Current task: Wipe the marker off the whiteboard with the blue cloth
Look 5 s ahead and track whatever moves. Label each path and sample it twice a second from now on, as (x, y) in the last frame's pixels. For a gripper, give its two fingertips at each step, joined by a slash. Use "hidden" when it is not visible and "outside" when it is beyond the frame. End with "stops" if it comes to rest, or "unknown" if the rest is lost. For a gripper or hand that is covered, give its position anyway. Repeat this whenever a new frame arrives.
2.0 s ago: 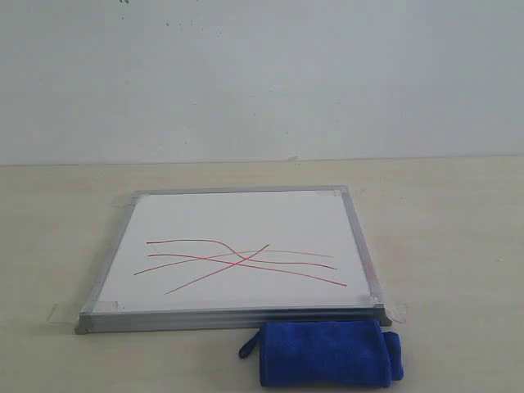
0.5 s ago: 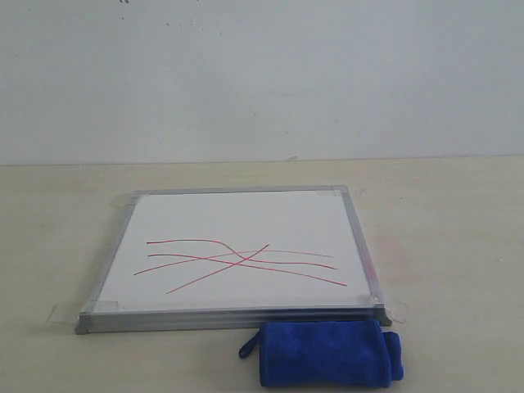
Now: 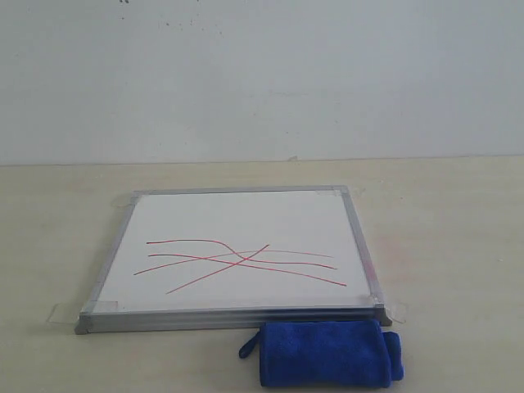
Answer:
rolled blue cloth: (329, 354) (329, 354) (329, 354) (329, 354) (329, 354) (329, 354) (329, 354) (329, 354) (330, 353) (330, 346) (316, 317)
robot's right gripper: outside outside outside outside (445, 233)/(445, 233) (391, 317)/(391, 317) (329, 378)/(324, 339) outside/(298, 338) (305, 385)/(301, 334) (309, 365)/(309, 352) (292, 319)/(292, 305)

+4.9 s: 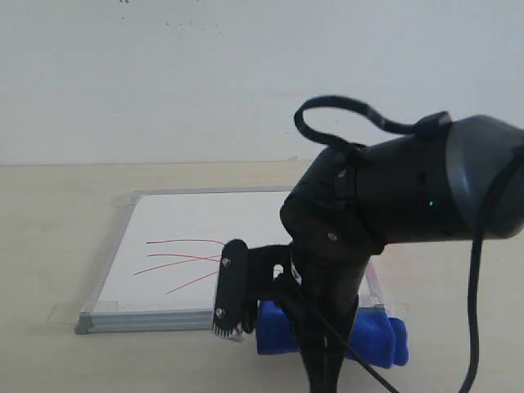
rolled blue cloth: (330, 332) (261, 255) (188, 233) (153, 238) (143, 258) (149, 265) (159, 258) (168, 244) (151, 243) (165, 232) (180, 228)
robot's right gripper: (304, 339)/(303, 326) (238, 253)/(242, 241) (162, 217)/(171, 209) (122, 216)/(131, 210) (113, 245)/(121, 239) (98, 282)/(105, 275) (148, 254)/(154, 246) (140, 243)/(147, 237) (121, 245)/(128, 239) (109, 260)/(114, 253) (120, 236)/(127, 230)

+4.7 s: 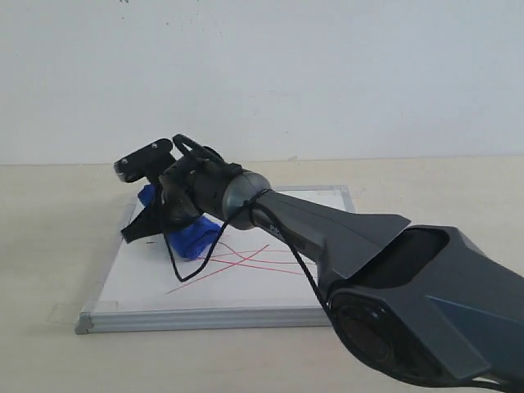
rolled blue cloth: (180, 223) (180, 231) (180, 238) (180, 246) (184, 249) (188, 252) (207, 256) (207, 264) (169, 282) (185, 279) (231, 265)
robot's right gripper: (153, 217)/(160, 212) (109, 249)/(115, 242) (143, 225)/(151, 221) (165, 248)/(172, 242) (188, 248)/(194, 243) (161, 264)/(166, 258) (185, 253)/(191, 247) (244, 231)/(250, 226) (141, 288)/(148, 283) (162, 280)/(167, 272) (210, 264)/(215, 257)

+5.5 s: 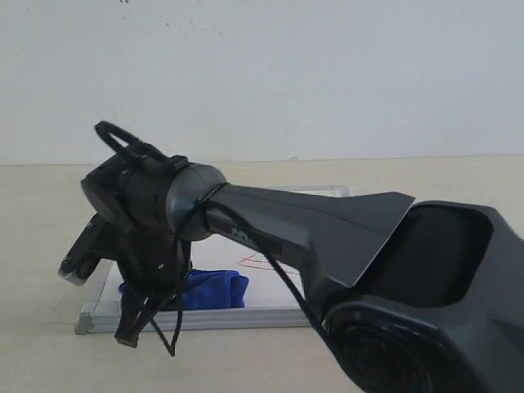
rolled blue cloth: (185, 291) (226, 274) (298, 246) (253, 260) (241, 266) (245, 268) (250, 273) (316, 256) (284, 272) (361, 271) (322, 286)
robot's right gripper: (158, 312)/(162, 302) (204, 273)/(209, 265) (288, 230)/(294, 225) (208, 273)/(211, 265) (302, 219)/(307, 213) (219, 269)/(224, 262) (237, 258)/(243, 252) (285, 246)/(291, 242) (239, 279)/(244, 272) (342, 261)/(349, 257) (283, 298)/(287, 290)

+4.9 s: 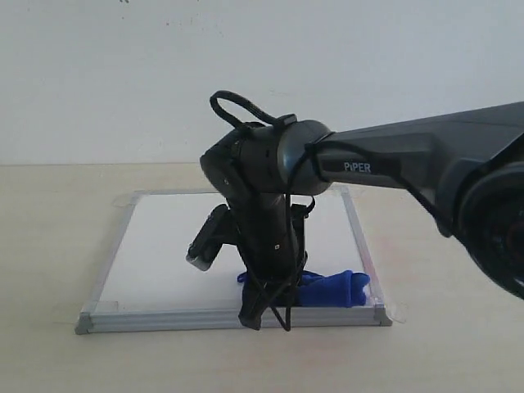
rolled blue cloth: (305, 289) (391, 275) (318, 288) (366, 286) (305, 267) (316, 254) (345, 242) (373, 229) (394, 226) (392, 242) (391, 245)
robot's right gripper: (277, 302)/(281, 294) (355, 262)/(360, 257) (292, 296)/(295, 288) (351, 292)/(354, 285) (310, 271)/(313, 263) (221, 248)/(225, 239) (295, 221)/(301, 214) (350, 209)/(358, 207) (371, 204)/(379, 203) (370, 219)/(378, 219) (367, 226)/(375, 225)

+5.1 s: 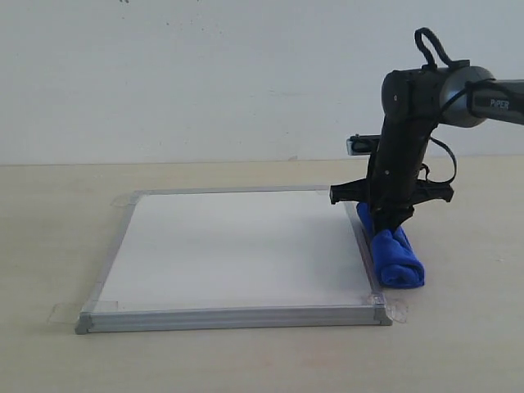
robot's right gripper: (366, 227)/(374, 226) (370, 226)/(377, 225) (365, 227)/(372, 226) (347, 226)/(383, 226) (356, 196)/(380, 196) (368, 220)/(368, 220) (374, 205)/(374, 205) (420, 235)/(420, 235) (515, 281)/(515, 281) outside outside

